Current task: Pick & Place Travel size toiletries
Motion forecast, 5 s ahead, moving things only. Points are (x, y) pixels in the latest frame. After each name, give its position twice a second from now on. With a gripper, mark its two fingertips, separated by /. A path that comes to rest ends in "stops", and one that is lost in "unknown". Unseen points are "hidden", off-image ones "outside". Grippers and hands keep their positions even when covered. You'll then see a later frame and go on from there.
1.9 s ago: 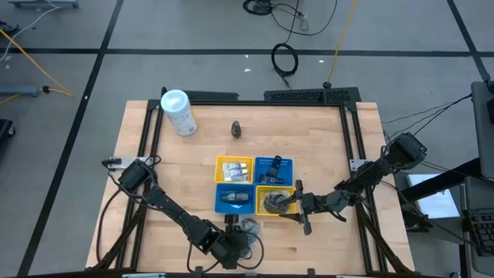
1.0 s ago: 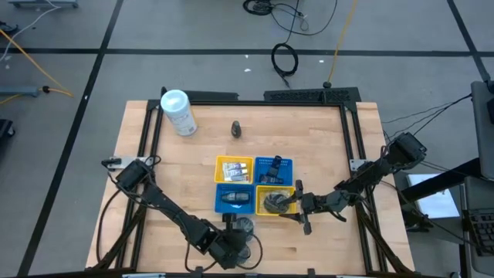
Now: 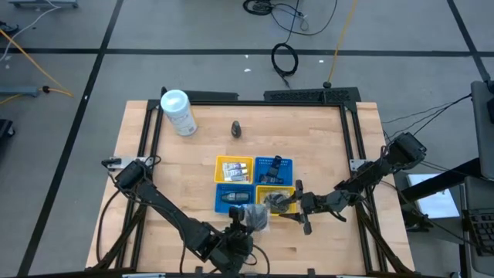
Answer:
dark toiletry in clear plastic bag: (256, 216) (264, 195) (266, 195) (264, 194) (264, 194) (262, 196) (262, 196) (272, 198) (275, 199) stops
robot's left gripper: (255, 228)/(255, 228) (262, 208)/(262, 208) (264, 207)/(264, 208) (264, 207)/(264, 207) (264, 207)/(264, 207) (264, 210)/(264, 210) stops
robot's right gripper: (279, 214)/(277, 205) (278, 207)/(276, 198) (274, 197)/(272, 190) (267, 199)/(266, 192) (267, 198)/(265, 191) (266, 195)/(265, 194) (265, 196)/(265, 195) (273, 196)/(273, 195) (281, 196)/(281, 195) stops

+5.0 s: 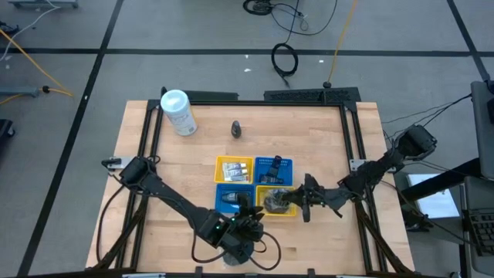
robot's left gripper: (264, 207)/(264, 213) (265, 206)/(265, 212) (265, 206)/(265, 212) (265, 206)/(265, 212) (265, 206)/(265, 212) (254, 233)/(254, 239) (226, 244)/(228, 249) (220, 242)/(223, 249) (226, 243)/(231, 255) (225, 242)/(230, 254) (224, 243)/(227, 253)
robot's right gripper: (284, 196)/(284, 195) (281, 198)/(281, 197) (281, 199)/(281, 196) (280, 201)/(281, 195) (281, 199)/(282, 187) (285, 209)/(283, 197) (286, 212)/(284, 200) (290, 218)/(287, 206) stops

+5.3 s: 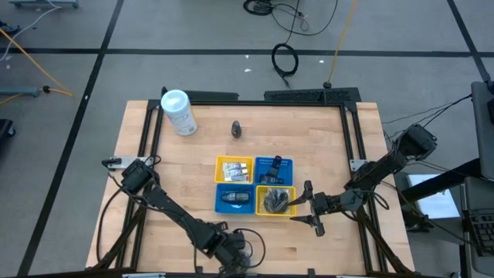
dark toiletry in clear plastic bag: (239, 259) (245, 247) (252, 232) (261, 211) (264, 205) (266, 198) (267, 195) (267, 194) (268, 193) (268, 193) (270, 201)
robot's left gripper: (225, 250)/(226, 251) (232, 245)/(232, 245) (242, 230)/(242, 230) (254, 206)/(254, 206) (260, 189)/(260, 189) (262, 190)/(262, 190) (263, 190)/(263, 190) (263, 190)/(263, 190) (263, 190)/(263, 190) (263, 189)/(263, 190) (262, 185)/(265, 190)
robot's right gripper: (290, 218)/(287, 206) (290, 218)/(287, 206) (290, 218)/(287, 206) (287, 210)/(285, 198) (280, 201)/(279, 189) (279, 201)/(278, 189) (274, 199)/(274, 188) (272, 195)/(273, 184) (272, 192)/(273, 188) (273, 192)/(273, 190) (275, 199)/(275, 197)

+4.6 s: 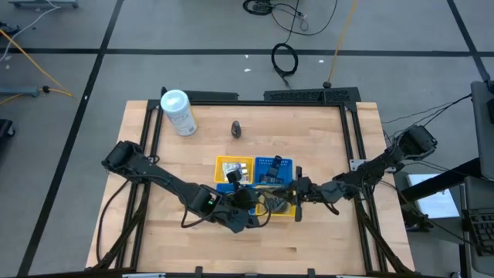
dark toiletry in clear plastic bag: (269, 193) (270, 203) (270, 204) (271, 205) (271, 205) (273, 205) stops
robot's left gripper: (263, 189)/(264, 191) (262, 183)/(265, 190) (262, 181)/(266, 191) (262, 181)/(267, 192) (262, 181)/(266, 192) (261, 181)/(266, 192) (260, 176)/(265, 186) (253, 144)/(259, 153) (242, 121)/(249, 128) (236, 114)/(243, 120) (236, 118)/(242, 124)
robot's right gripper: (273, 192)/(273, 191) (276, 199)/(276, 198) (277, 199)/(277, 198) (274, 203)/(274, 202) (273, 206)/(273, 201) (275, 207)/(274, 198) (278, 210)/(277, 201) (278, 211)/(277, 202) (277, 210)/(276, 201) (276, 204)/(275, 195) (275, 204)/(275, 194)

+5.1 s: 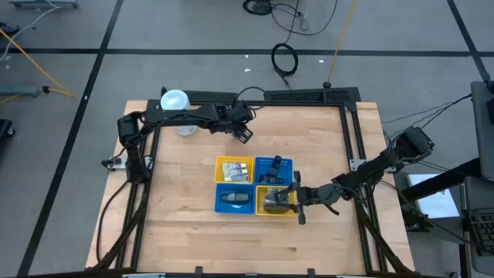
small dark gray bottle: (236, 129) hidden hidden hidden (215, 125) (214, 124) (214, 124) hidden hidden hidden hidden
robot's left gripper: (235, 120)/(242, 126) (239, 126)/(245, 131) (240, 132)/(243, 134) (238, 131)/(240, 133) (222, 121)/(230, 127) (213, 116)/(224, 122) (214, 117)/(224, 123) (214, 120)/(223, 126) (217, 124)/(224, 129) (218, 123)/(224, 128) (225, 117)/(231, 122)

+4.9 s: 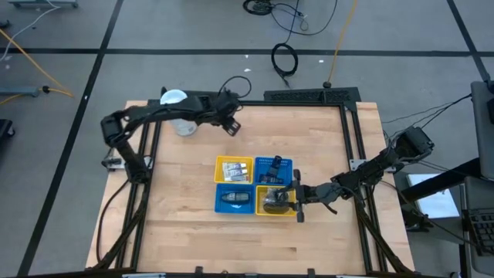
small dark gray bottle: hidden (241, 141) (239, 164) (241, 197) (240, 204) (238, 203) stops
robot's left gripper: (224, 115)/(230, 121) (230, 130)/(236, 138) (236, 162)/(239, 172) (236, 195)/(238, 206) (235, 202)/(236, 213) (235, 198)/(237, 210) (233, 193)/(236, 205) (231, 188)/(235, 204) (234, 165)/(240, 181) (216, 141)/(223, 157) (207, 139)/(212, 153)
robot's right gripper: (275, 201)/(275, 193) (274, 198)/(274, 189) (272, 196)/(272, 187) (273, 196)/(272, 187) (273, 196)/(272, 187) (273, 196)/(272, 187) (273, 196)/(272, 187) (273, 196)/(272, 187) (273, 196)/(273, 187) (298, 165)/(299, 157) (314, 151)/(315, 145)

